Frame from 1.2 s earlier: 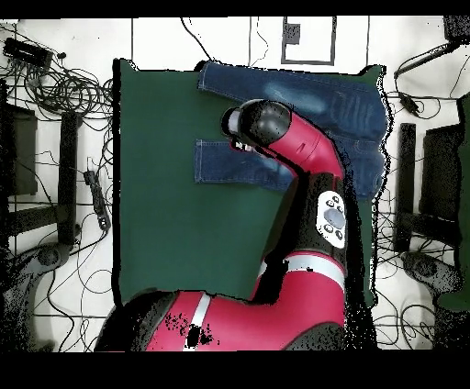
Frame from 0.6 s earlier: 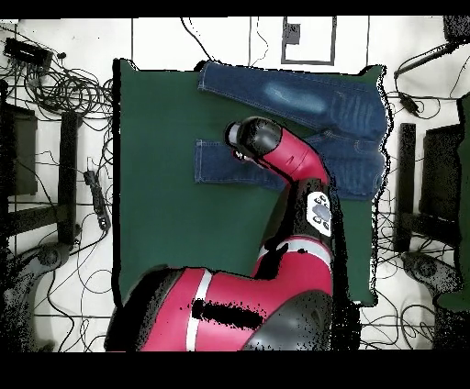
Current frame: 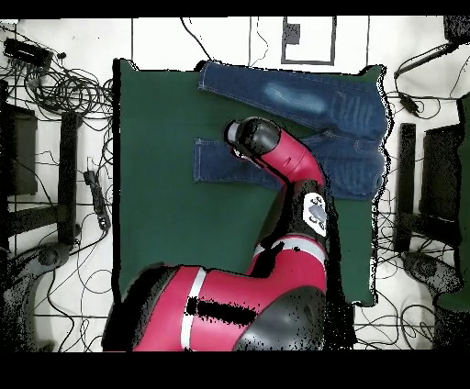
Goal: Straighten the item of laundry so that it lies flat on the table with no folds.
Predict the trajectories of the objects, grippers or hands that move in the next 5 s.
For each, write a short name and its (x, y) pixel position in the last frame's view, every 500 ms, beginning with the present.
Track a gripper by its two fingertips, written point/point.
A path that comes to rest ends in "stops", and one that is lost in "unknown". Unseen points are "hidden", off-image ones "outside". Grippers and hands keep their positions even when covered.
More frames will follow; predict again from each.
gripper: (240, 143)/(240, 143) (227, 143)/(227, 143) (209, 143)/(209, 143) (202, 135)/(202, 135) (208, 137)/(208, 137) (224, 141)/(224, 141) (222, 148)/(222, 148) (222, 151)/(222, 151) (221, 148)/(221, 148) (221, 130)/(221, 130) (220, 117)/(220, 117)

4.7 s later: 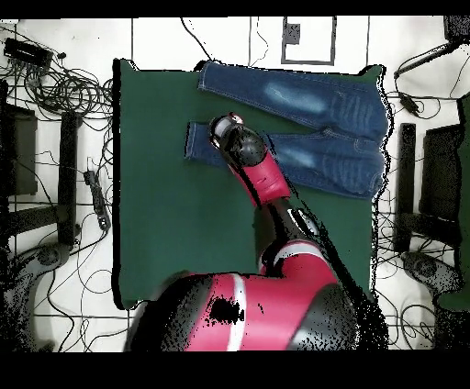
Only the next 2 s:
gripper: (221, 127)/(221, 127) (219, 116)/(219, 116) (215, 119)/(215, 119) (201, 128)/(201, 128) (201, 135)/(201, 135)

